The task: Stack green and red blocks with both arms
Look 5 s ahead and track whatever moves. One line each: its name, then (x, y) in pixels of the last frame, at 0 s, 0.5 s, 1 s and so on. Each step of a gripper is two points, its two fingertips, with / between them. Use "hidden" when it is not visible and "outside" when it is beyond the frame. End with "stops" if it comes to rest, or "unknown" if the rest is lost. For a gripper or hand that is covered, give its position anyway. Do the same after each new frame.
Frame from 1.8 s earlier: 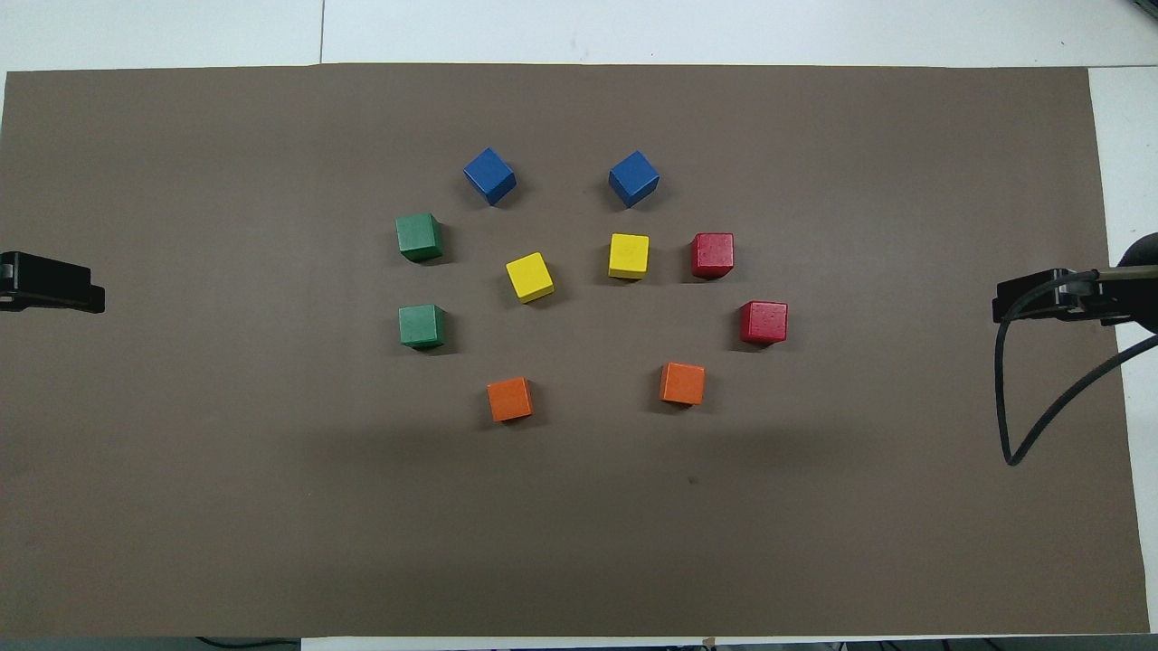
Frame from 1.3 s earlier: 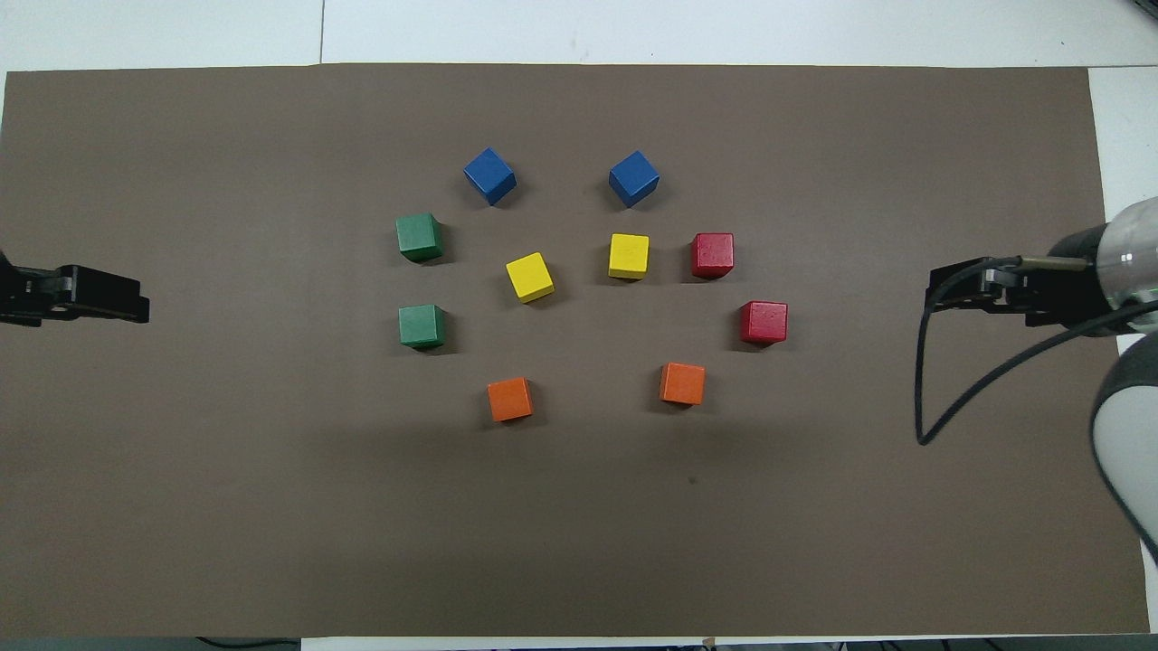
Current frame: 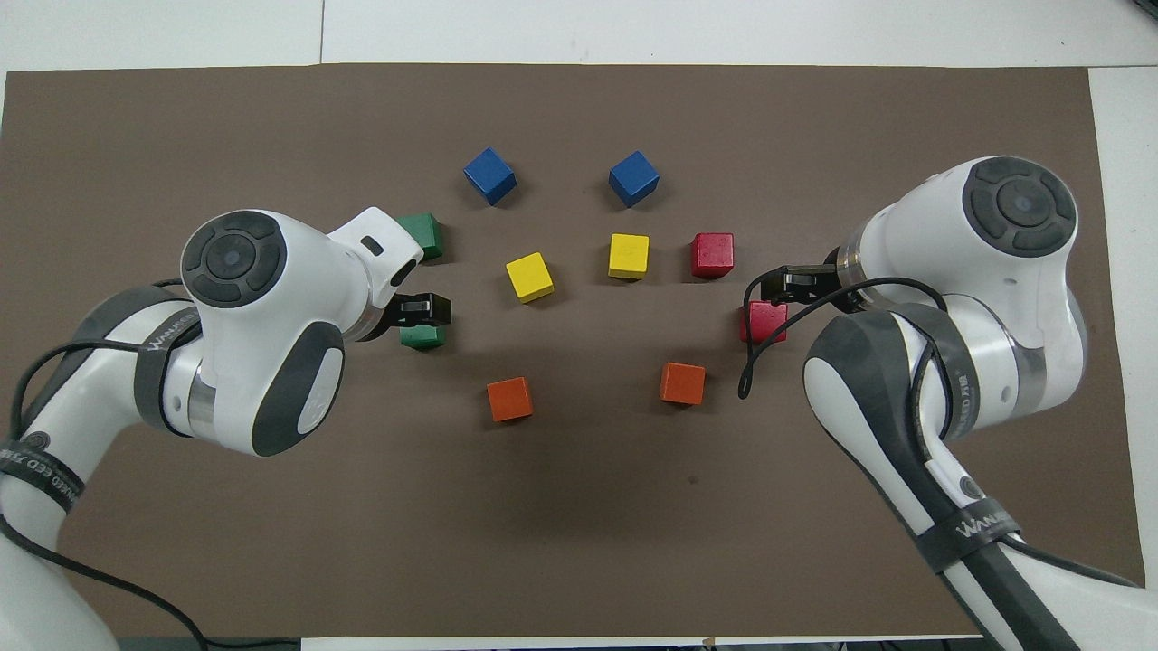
green block: (422, 327) (422, 327) (422, 327) (425, 327) (420, 323) (315, 316) (174, 322) (156, 330) (168, 331) stops
red block: (764, 322) (764, 322) (764, 322) (764, 322) (762, 322) (784, 305) (867, 281) (926, 284) (924, 291) (915, 289) (910, 288)
robot's left gripper: (432, 313)/(362, 317) (448, 307)/(383, 313) (455, 312)/(392, 321) (459, 312)/(403, 321) (449, 315)/(414, 321) (344, 297)/(305, 302) (166, 315)/(127, 317) (174, 323)/(136, 325) (185, 324)/(148, 325) (187, 325)/(147, 326) (170, 290)/(102, 288)
robot's right gripper: (850, 299)/(777, 296) (829, 300)/(759, 294) (810, 299)/(744, 294) (804, 307)/(739, 302) (795, 314)/(732, 310) (784, 312)/(747, 312) (905, 258)/(866, 262) (954, 274)/(916, 280) (948, 281)/(911, 286) (939, 281)/(902, 286) (935, 279)/(898, 283)

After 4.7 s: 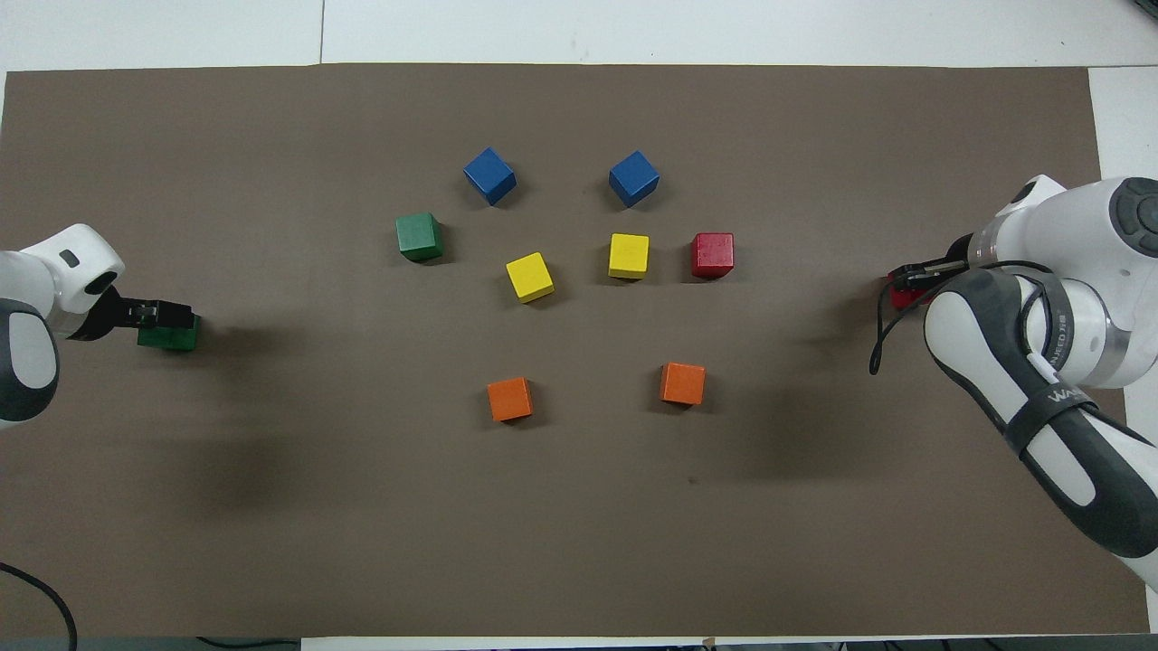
green block: (418, 237) (418, 237) (418, 237) (418, 237) (418, 237) (418, 237) (418, 237) (418, 240) (356, 235) (205, 263) (136, 308)
red block: (711, 255) (711, 255) (711, 255) (711, 255) (711, 255) (711, 255) (711, 255) (706, 255) (755, 241) (889, 231) (917, 259)
robot's left gripper: (183, 317)/(124, 317) (217, 256)/(145, 259) (369, 234)/(300, 245) (434, 230)/(371, 245) (435, 219)/(373, 234) (438, 217)/(377, 230) (443, 220)/(382, 229) (435, 225)/(400, 229) (384, 213)/(346, 217) (208, 257)/(167, 253) (133, 302)/(94, 297)
robot's right gripper: (936, 278)/(900, 282) (946, 278)/(891, 283) (975, 254)/(906, 258) (846, 249)/(773, 241) (789, 255)/(719, 252) (761, 250)/(695, 247) (745, 242)/(681, 236) (731, 246)/(678, 241) (759, 245)/(721, 244) (944, 214)/(902, 218) (943, 244)/(905, 249)

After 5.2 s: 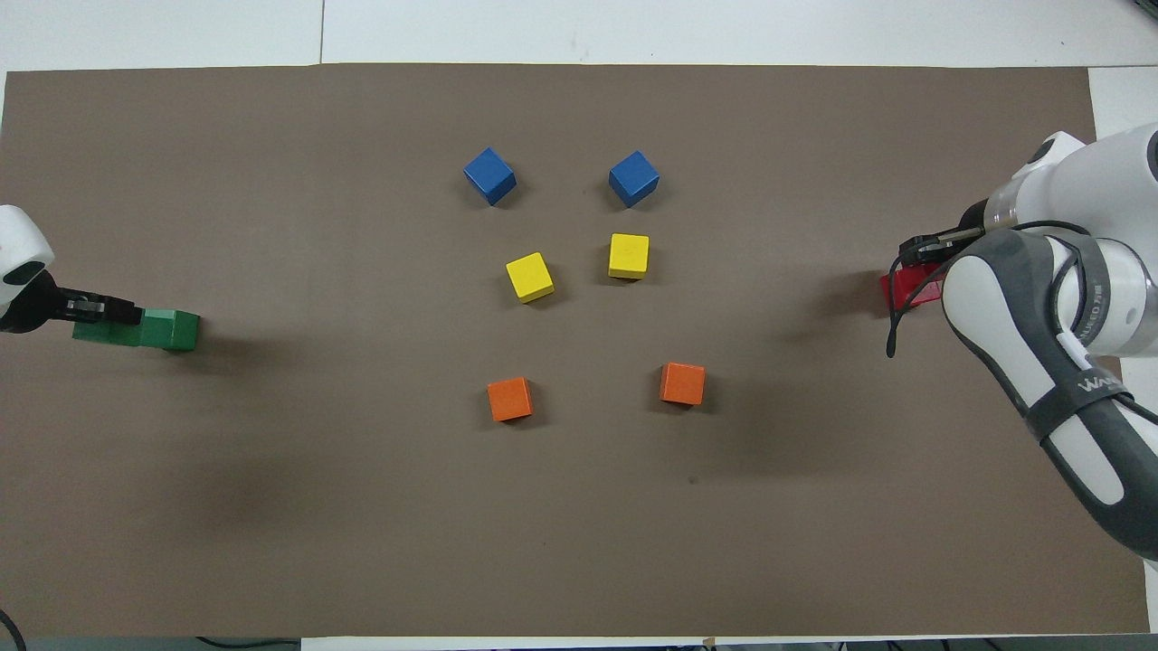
green block: (109, 325) (136, 318) stops
robot's left gripper: (130, 313)/(92, 310) (158, 302)/(120, 302) (168, 304)/(129, 302) (166, 312)/(128, 309) (163, 313)/(125, 310) (163, 316)/(124, 313) (166, 317)/(117, 313) (144, 304)/(74, 298) (75, 278)/outside (49, 297)/outside (31, 330)/outside
robot's right gripper: (947, 252)/(908, 258) (944, 261)/(906, 269) (952, 270)/(915, 278) (949, 270)/(912, 278) (946, 271)/(909, 280) (956, 268)/(901, 281) (967, 260)/(901, 273) (984, 253)/(909, 263) (1044, 284)/(957, 293) (1064, 278)/(973, 284) (1076, 280)/(985, 285)

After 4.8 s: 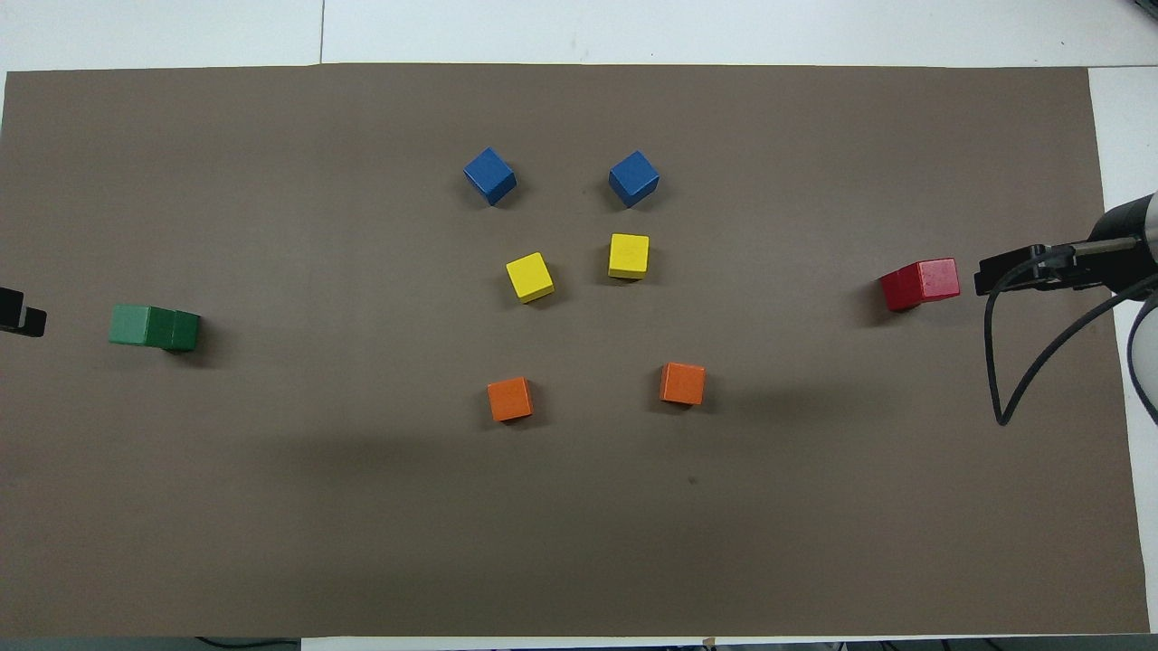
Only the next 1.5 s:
robot's left gripper: (31, 323)/outside (43, 334)/outside (39, 335)/outside (55, 308)/outside
robot's right gripper: (1074, 279)/(983, 284) (1093, 287)/(1000, 291) (1114, 293)/(1017, 296) (1123, 294)/(1024, 297)

